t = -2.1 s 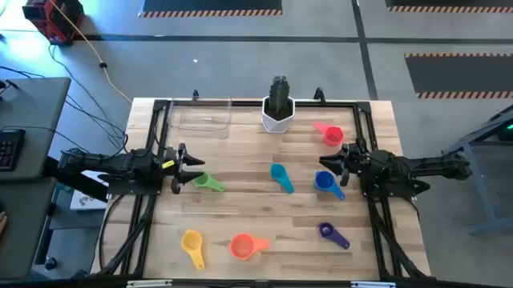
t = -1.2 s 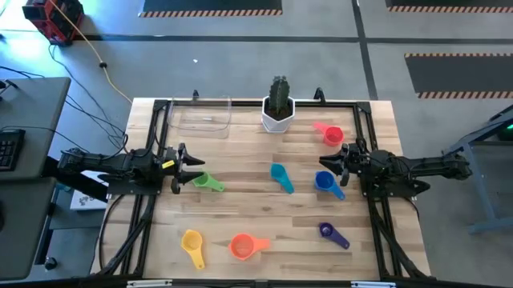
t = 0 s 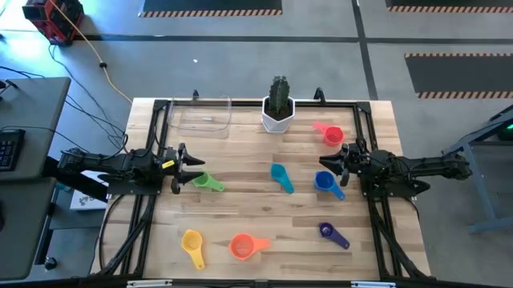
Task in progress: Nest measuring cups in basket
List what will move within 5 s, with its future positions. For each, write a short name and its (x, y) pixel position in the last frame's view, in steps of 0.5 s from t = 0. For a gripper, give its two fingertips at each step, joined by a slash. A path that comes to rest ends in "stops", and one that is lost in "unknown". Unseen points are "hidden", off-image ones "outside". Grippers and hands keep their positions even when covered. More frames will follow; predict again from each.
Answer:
robot's left gripper: (205, 164)/(204, 174) (205, 163)/(204, 173) (205, 161)/(204, 171) (204, 158)/(204, 164) stops
robot's right gripper: (319, 161)/(319, 159) (319, 161)/(319, 159) (319, 161)/(319, 159) (319, 161)/(319, 159) (319, 160)/(319, 158) (324, 151)/(323, 150) (341, 130)/(341, 128) (342, 128)/(345, 128) (340, 138)/(345, 141) (338, 139)/(343, 143) (341, 132)/(346, 135)

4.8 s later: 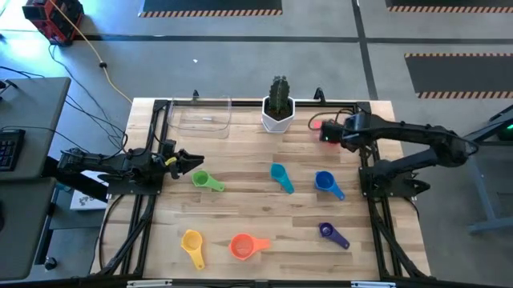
red measuring cup: (330, 134) (330, 134) (330, 134) (330, 134) (330, 134) (330, 134) (327, 136) (324, 140) (317, 140) (300, 148) (290, 168)
robot's right gripper: (340, 138)/(345, 141) (340, 134)/(345, 136) (330, 146)/(334, 148) (331, 143)/(336, 147) (335, 139)/(338, 143) (335, 141)/(339, 145) (335, 143)/(337, 145) (335, 144)/(335, 144) (329, 142)/(329, 142) (310, 145)/(310, 145) (295, 156)/(295, 156)

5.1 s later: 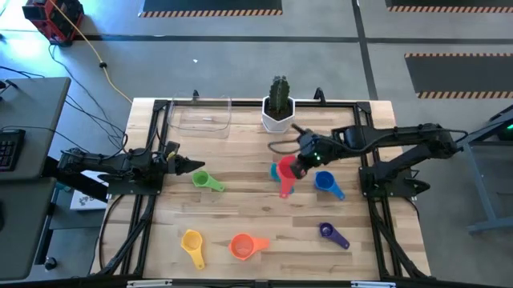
red measuring cup: (287, 173) (292, 203) (278, 214) (266, 208) (261, 203) (261, 207) (263, 209) (263, 216) (260, 220) (257, 220) (255, 219)
robot's left gripper: (205, 164)/(203, 164) (205, 165)/(203, 163) (204, 161)/(201, 158) (200, 147)/(195, 146) (221, 162)/(218, 167) (237, 177)/(233, 188) (244, 192)/(239, 203) (246, 206)/(238, 215) (246, 210)/(239, 219) (250, 207)/(243, 216) (252, 210)/(244, 218)
robot's right gripper: (294, 162)/(294, 162) (291, 187)/(291, 187) (271, 200)/(271, 200) (261, 195)/(261, 195) (257, 191)/(257, 190) (260, 195)/(260, 195) (264, 196)/(264, 196) (265, 205)/(266, 205) (261, 209)/(261, 208) stops

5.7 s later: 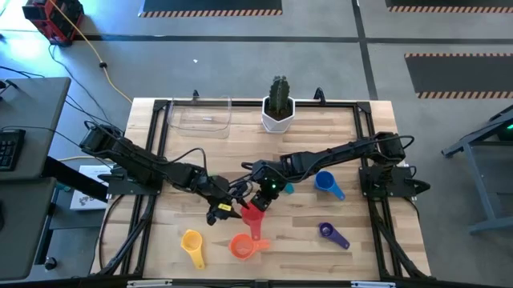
red measuring cup: (252, 217) (254, 217) (255, 217) (254, 212) (248, 211) (241, 206) (243, 217) (244, 228) (246, 239) stops
robot's left gripper: (249, 209)/(242, 217) (246, 212)/(244, 214) (246, 217)/(245, 218) (245, 214)/(245, 214) (239, 215)/(239, 216) (234, 214)/(234, 214) (228, 224)/(228, 225) (227, 235)/(227, 235) (239, 247)/(240, 248) stops
robot's right gripper: (255, 206)/(255, 206) (254, 204)/(254, 204) (254, 206)/(254, 205) (251, 201)/(255, 198) (245, 196)/(249, 193) (241, 181)/(245, 178) (251, 164)/(257, 161) (258, 171)/(264, 167) (265, 177)/(271, 172) (266, 179)/(272, 175) (267, 185)/(273, 180)

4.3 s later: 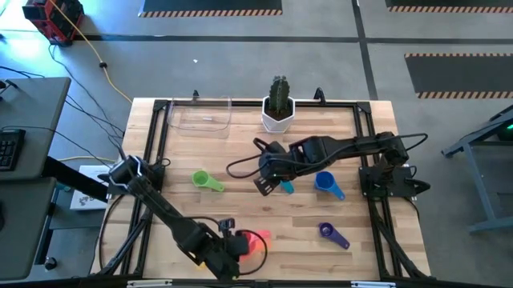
red measuring cup: (248, 242) (248, 243) (246, 242) (245, 242) (248, 241) (247, 239) (245, 241) (244, 242) (244, 242) (251, 236) (260, 231)
orange measuring cup: (247, 246) (247, 246) (247, 246) (247, 246) (247, 246) (248, 245) (246, 246) (245, 246) (245, 246) (252, 242) (258, 236)
robot's left gripper: (243, 251)/(243, 252) (242, 253)/(242, 254) (239, 251)/(239, 253) (240, 250)/(240, 253) (241, 250)/(241, 252) (243, 249)/(243, 254) (235, 253)/(235, 259) (229, 261)/(229, 266) (230, 261)/(230, 266) (237, 251)/(238, 256) (243, 240)/(245, 245)
robot's right gripper: (266, 178)/(271, 173) (266, 182)/(272, 178) (267, 186)/(273, 181) (267, 186)/(273, 181) (267, 187)/(273, 182) (267, 187)/(273, 182) (272, 194)/(278, 189) (267, 217)/(272, 211) (256, 219)/(261, 215) (255, 218)/(260, 214) (265, 220)/(271, 217)

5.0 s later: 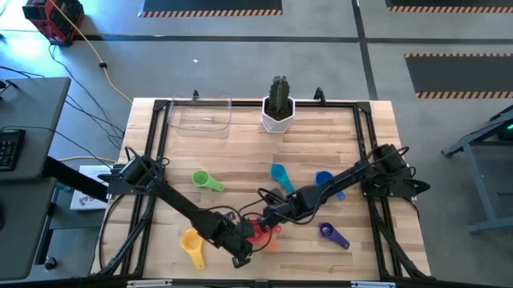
robot's left gripper: (243, 240)/(245, 245) (247, 243)/(249, 247) (247, 244)/(249, 249) (240, 244)/(241, 249) (222, 214)/(223, 219) (205, 188)/(207, 193) (198, 175)/(200, 179) (199, 168)/(201, 172) (199, 159)/(201, 162) (199, 155)/(201, 158) (199, 155)/(201, 158)
robot's right gripper: (265, 220)/(271, 217) (270, 235)/(276, 232) (272, 232)/(277, 229) (280, 223)/(286, 220) (284, 222)/(289, 218) (284, 209)/(291, 207) (294, 191)/(301, 188) (307, 187)/(313, 183) (317, 186)/(322, 181) (319, 191)/(323, 186) (321, 194)/(325, 188)

